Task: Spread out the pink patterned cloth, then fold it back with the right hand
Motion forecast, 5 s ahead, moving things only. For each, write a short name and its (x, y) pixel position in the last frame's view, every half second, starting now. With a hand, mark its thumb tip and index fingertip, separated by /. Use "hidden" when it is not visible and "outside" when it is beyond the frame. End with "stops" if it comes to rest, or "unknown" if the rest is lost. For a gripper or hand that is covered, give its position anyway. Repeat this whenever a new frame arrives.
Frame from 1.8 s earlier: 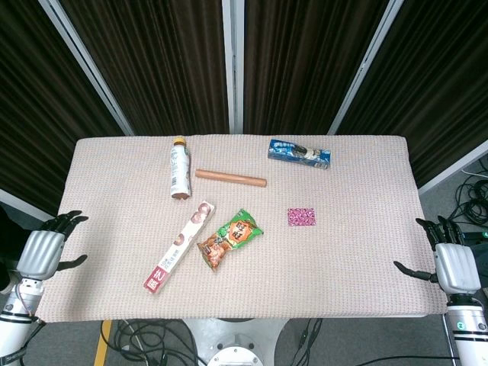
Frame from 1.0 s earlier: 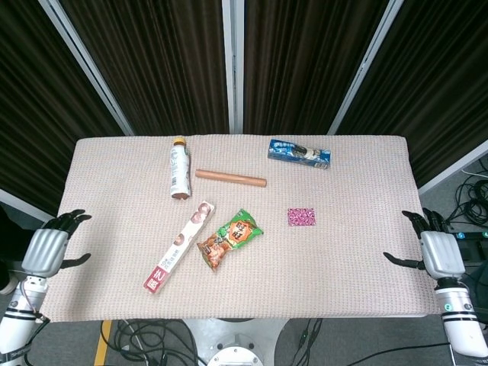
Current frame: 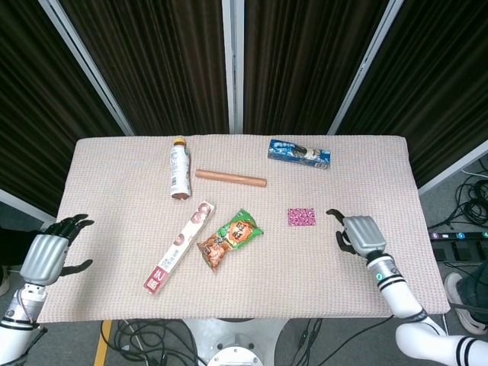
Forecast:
pink patterned card: (301, 217) (301, 217) (301, 217) (301, 217) (306, 217) (315, 217) (327, 218) (337, 219) stops
left robot hand: (92, 261)/(95, 222) (90, 261)/(91, 222) (85, 260)/(87, 221) (83, 259)/(84, 220) (83, 259)/(84, 219) (84, 258)/(85, 219) (86, 258)/(86, 219) (86, 257)/(87, 219) (86, 257)/(87, 219) (82, 257)/(82, 218) (82, 256)/(82, 217)
right robot hand: (338, 232)/(326, 212) (320, 230)/(310, 215) (309, 230)/(301, 216) (305, 230)/(297, 217) (309, 230)/(300, 217) (318, 230)/(309, 217) (330, 230)/(321, 218) (340, 230)/(331, 217) (336, 226)/(326, 213) (319, 226)/(310, 213) (320, 229)/(311, 217)

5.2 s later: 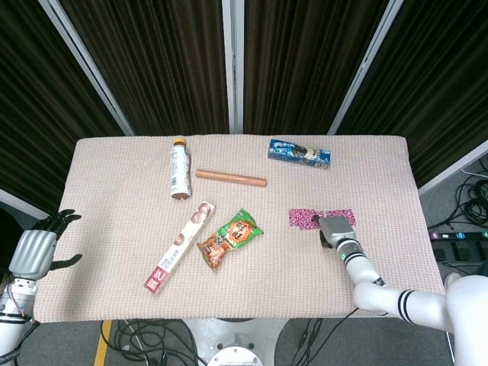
pink patterned card: (312, 220) (312, 221) (314, 230) (316, 238) stops
left robot hand: (82, 255)/(82, 217) (81, 255)/(81, 217) (82, 256)/(82, 217) (82, 257)/(81, 218) (79, 257)/(78, 218) (75, 255)/(72, 216) (75, 255)/(72, 216) (74, 255)/(72, 216) (73, 254)/(71, 216) (71, 253)/(69, 215) (70, 252)/(67, 214)
right robot hand: (321, 230)/(312, 219) (322, 230)/(313, 219) (324, 236)/(314, 226) (325, 241)/(315, 231) (321, 227)/(313, 214) (319, 218)/(310, 195) (311, 226)/(305, 200) (308, 229)/(306, 201) (303, 229)/(307, 201) (301, 229)/(304, 202) (298, 228)/(302, 203)

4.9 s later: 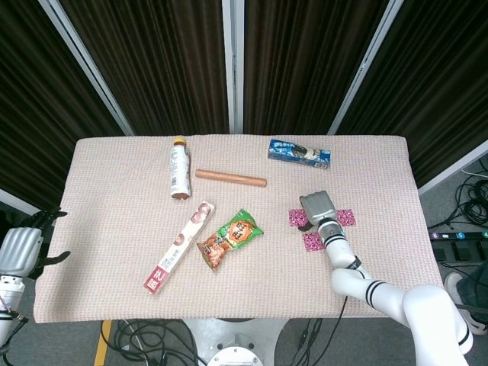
pink patterned card: (303, 217) (303, 217) (307, 216) (323, 211) (338, 215) (334, 218) (335, 218) (339, 218) stops
left robot hand: (70, 252)/(67, 213) (70, 253)/(66, 214) (71, 253)/(68, 215) (75, 255)/(73, 216) stops
right robot hand: (298, 228)/(302, 203) (300, 228)/(302, 204) (307, 225)/(305, 203) (323, 219)/(324, 198) (338, 223)/(340, 203) (334, 227)/(335, 207) (334, 227)/(335, 207) (339, 227)/(340, 207) stops

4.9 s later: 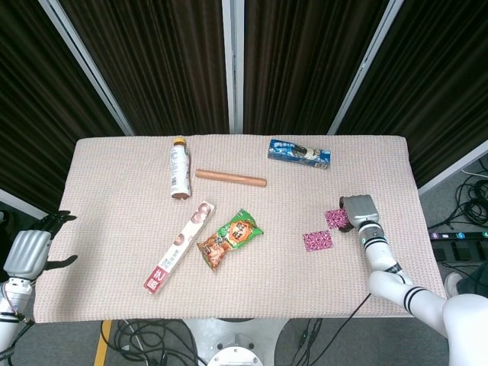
pink patterned card: (317, 241) (317, 241) (317, 241) (317, 241) (317, 241) (317, 241) (319, 241) (319, 236) (332, 223) (347, 217) (339, 217)
right robot hand: (339, 229)/(342, 206) (330, 227)/(335, 203) (325, 240)/(327, 215) (322, 251)/(321, 226) (320, 252)/(318, 228) (321, 252)/(317, 229) (325, 251)/(318, 230) (328, 244)/(319, 224) (340, 233)/(333, 213) (355, 227)/(349, 206) (348, 226)/(342, 207)

